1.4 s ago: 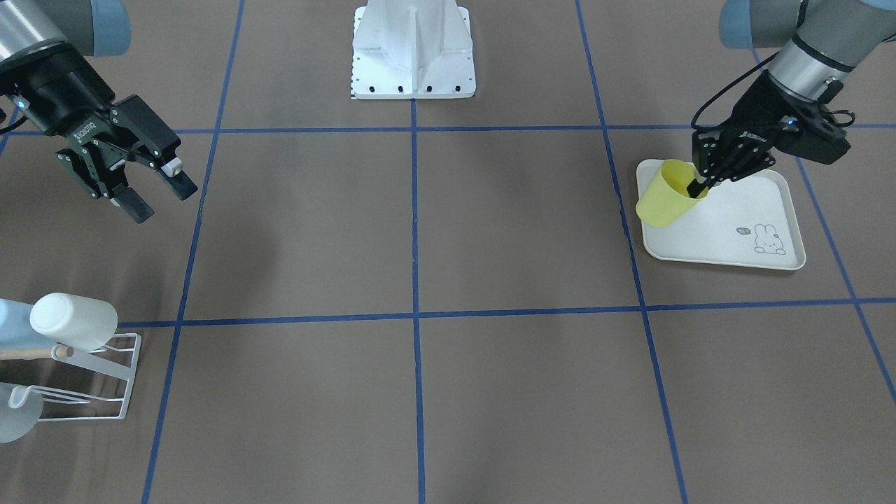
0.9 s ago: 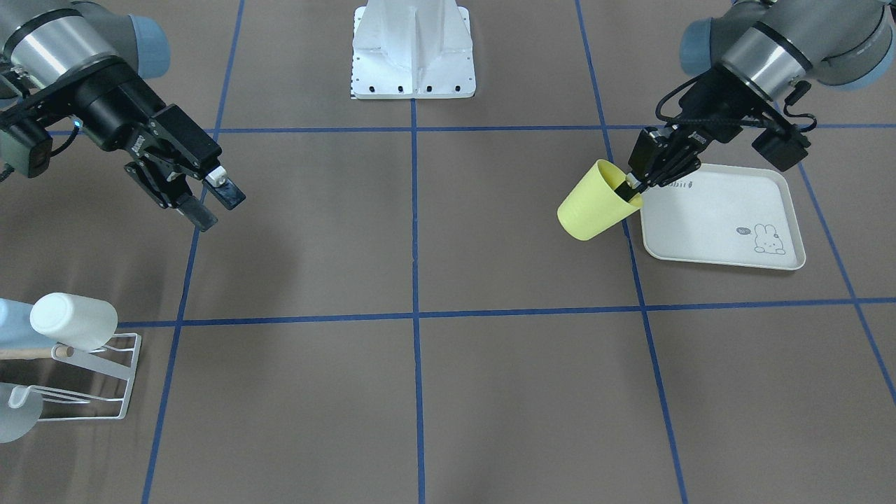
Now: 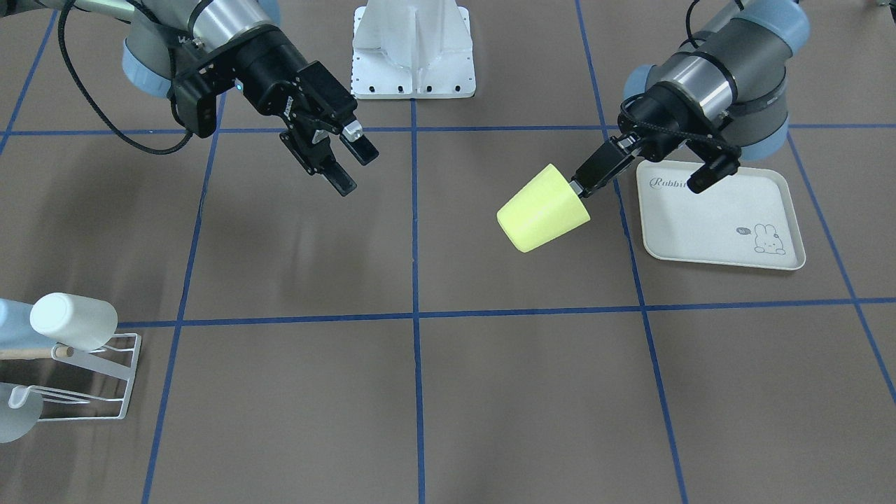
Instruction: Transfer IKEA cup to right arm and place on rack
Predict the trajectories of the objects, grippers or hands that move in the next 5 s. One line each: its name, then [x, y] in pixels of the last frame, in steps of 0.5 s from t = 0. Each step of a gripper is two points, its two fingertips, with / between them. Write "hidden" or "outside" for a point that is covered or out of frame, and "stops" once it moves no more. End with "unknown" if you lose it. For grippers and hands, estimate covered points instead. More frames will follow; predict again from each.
yellow plastic cup: [543, 209] [512, 200] [480, 192] [448, 183] [427, 172] [409, 161] [396, 153] [385, 146] [370, 154] [353, 173] [326, 201]
robot's left gripper: [553, 211]/[553, 210] [490, 194]/[491, 194] [460, 193]/[461, 193] [445, 185]/[446, 185] [420, 170]/[421, 170] [403, 159]/[403, 159] [387, 150]/[387, 150] [378, 144]/[379, 144] [375, 146]/[387, 144] [381, 147]/[409, 140] [401, 161]/[429, 146]
robot's right gripper: [371, 162]/[351, 192] [385, 156]/[364, 187] [388, 152]/[369, 186] [388, 150]/[370, 185] [390, 149]/[372, 185] [391, 149]/[373, 185] [392, 150]/[374, 185] [392, 151]/[374, 185] [394, 163]/[381, 187] [383, 168]/[371, 193] [334, 228]/[320, 248]

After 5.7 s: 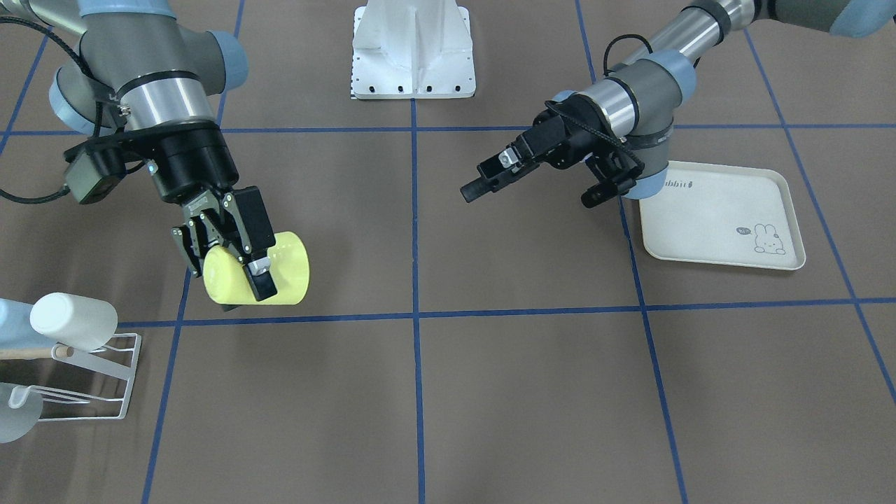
yellow plastic cup: [256, 270] [149, 329] [42, 388] [8, 406] [4, 409] [5, 408] [11, 401] [17, 393] [32, 394] [45, 398] [46, 395]
robot's left gripper: [496, 214]/[503, 190] [565, 238]/[559, 212] [618, 237]/[599, 209] [623, 236]/[603, 208] [624, 236]/[603, 209] [624, 236]/[604, 209] [624, 236]/[604, 209] [624, 235]/[604, 208] [624, 235]/[604, 207] [640, 236]/[619, 208] [754, 242]/[716, 213]
robot's right gripper: [226, 319]/[189, 326] [85, 381]/[29, 381] [16, 426]/outside outside outside [8, 445]/outside [17, 432]/outside [30, 414]/outside [42, 407]/outside [11, 401]/outside outside

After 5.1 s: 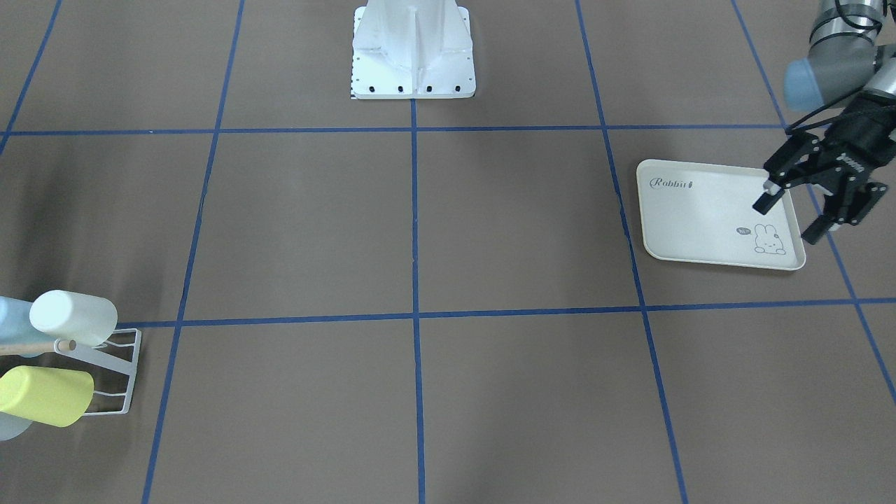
robot's left gripper: [797, 242]/[753, 214] outside/[861, 208] outside/[889, 202] outside outside outside outside outside outside outside outside

